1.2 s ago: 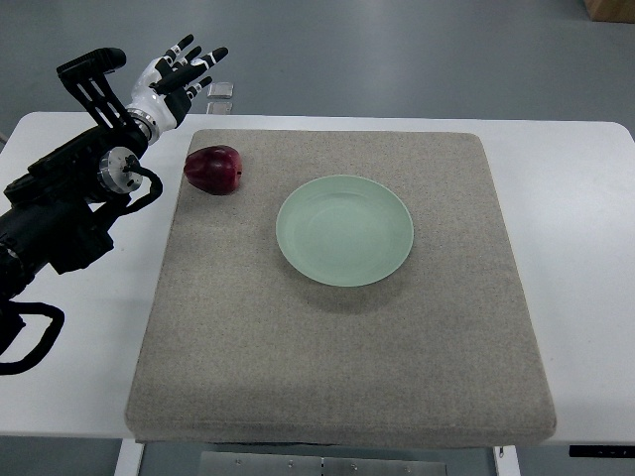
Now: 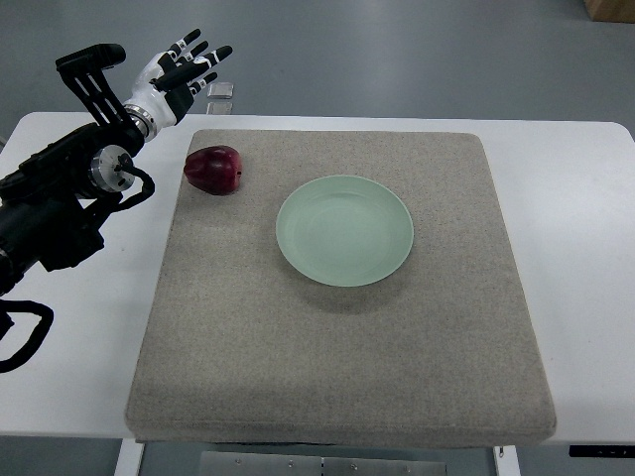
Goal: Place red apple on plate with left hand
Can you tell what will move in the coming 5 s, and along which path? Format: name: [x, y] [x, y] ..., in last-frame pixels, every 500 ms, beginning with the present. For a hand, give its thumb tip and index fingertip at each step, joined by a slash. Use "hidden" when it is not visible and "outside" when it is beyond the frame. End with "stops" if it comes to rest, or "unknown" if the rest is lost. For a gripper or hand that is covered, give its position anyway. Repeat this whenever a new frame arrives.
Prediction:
red apple: [213, 170] [213, 170] [213, 170] [213, 170] [213, 170] [214, 169] [226, 170] [284, 182] [335, 195] [342, 209] [342, 213]
black and white robot hand: [230, 50]/[197, 32] [247, 88]/[224, 41] [243, 141]/[246, 74] [224, 178]/[248, 113] [213, 195]/[242, 137] [216, 193]/[242, 143] [229, 193]/[253, 149] [283, 208]/[313, 161] [331, 223]/[367, 174] [337, 235]/[374, 184] [331, 236]/[370, 179]

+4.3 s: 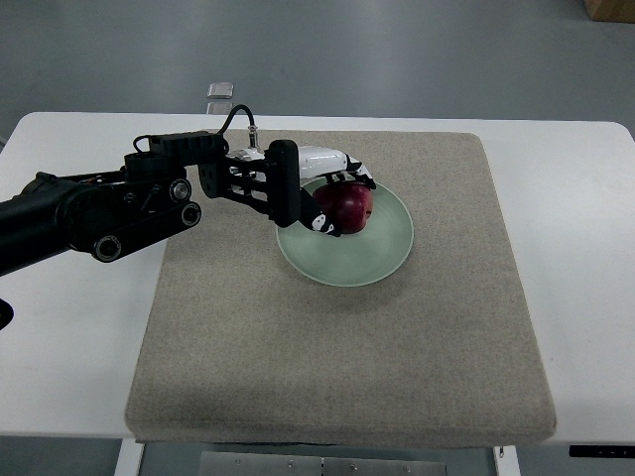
black and white robot hand: [339, 234]/[375, 186] [333, 235]/[371, 181] [327, 237]/[367, 176] [320, 238]/[363, 170] [275, 188]/[296, 117] [234, 139]/[230, 67] [226, 92]/[190, 46] [218, 36]/[184, 14] [193, 24]/[167, 20] [198, 19]/[175, 14] [189, 10]/[166, 5]

